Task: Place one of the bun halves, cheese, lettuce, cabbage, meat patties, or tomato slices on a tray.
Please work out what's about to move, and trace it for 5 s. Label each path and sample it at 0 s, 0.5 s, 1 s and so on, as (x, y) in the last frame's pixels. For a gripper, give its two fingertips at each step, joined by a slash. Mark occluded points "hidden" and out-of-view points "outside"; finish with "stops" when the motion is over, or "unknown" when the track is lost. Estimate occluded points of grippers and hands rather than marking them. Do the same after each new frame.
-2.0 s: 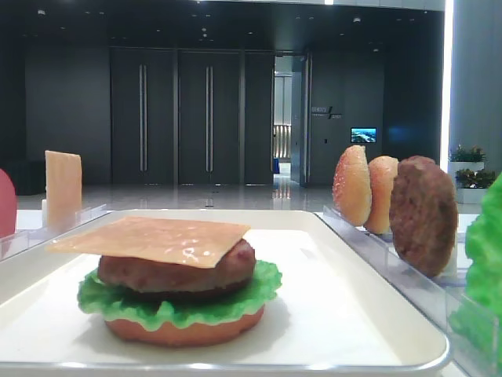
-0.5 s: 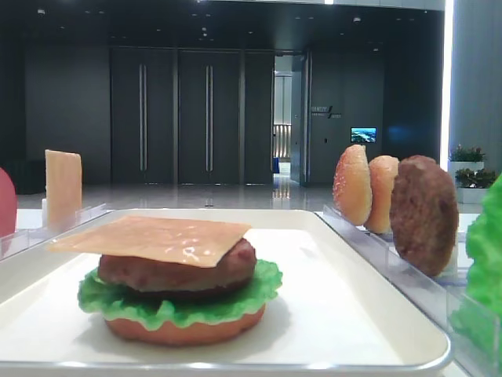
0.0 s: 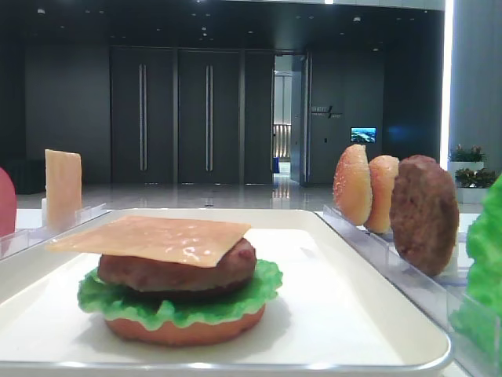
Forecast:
black robot gripper: outside (469, 64)/(497, 88) (399, 69)/(471, 90) (324, 69)/(393, 87) (315, 103)/(383, 120) (311, 130)/(377, 146) (309, 145)/(372, 161) (313, 146)/(369, 160) (316, 147)/(368, 160) (318, 155)/(370, 166) (334, 166)/(365, 166)

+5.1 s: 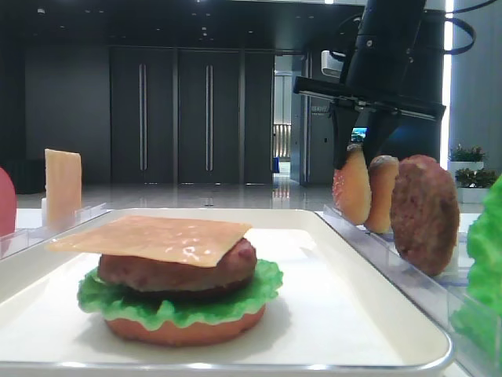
sesame bun half: (351, 185) (350, 163) (338, 104) (293, 56) (243, 52) (182, 62) (141, 103) (144, 126) (158, 141) (148, 158) (160, 156)
black robot gripper: (338, 168)/(363, 165) (337, 145)/(363, 142) (327, 79)/(357, 75) (287, 15)/(321, 27) (245, 0)/(276, 33) (192, 0)/(218, 50) (151, 38)/(179, 93) (152, 64)/(182, 117) (166, 82)/(196, 130) (158, 96)/(190, 145) (170, 98)/(201, 145)

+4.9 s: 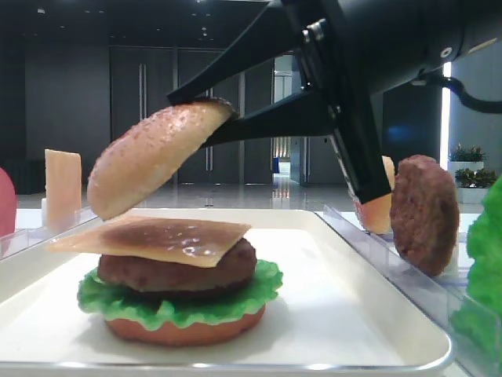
sesame bun half: (159, 156) (164, 157) (157, 176) (163, 196) (174, 214) (178, 221) stops
black robot gripper: (169, 98)/(200, 145) (174, 100)/(205, 146) (169, 117)/(200, 163) (160, 113)/(209, 200) (182, 131)/(247, 231) (220, 116)/(288, 204) (353, 86)/(421, 152) outside outside outside outside

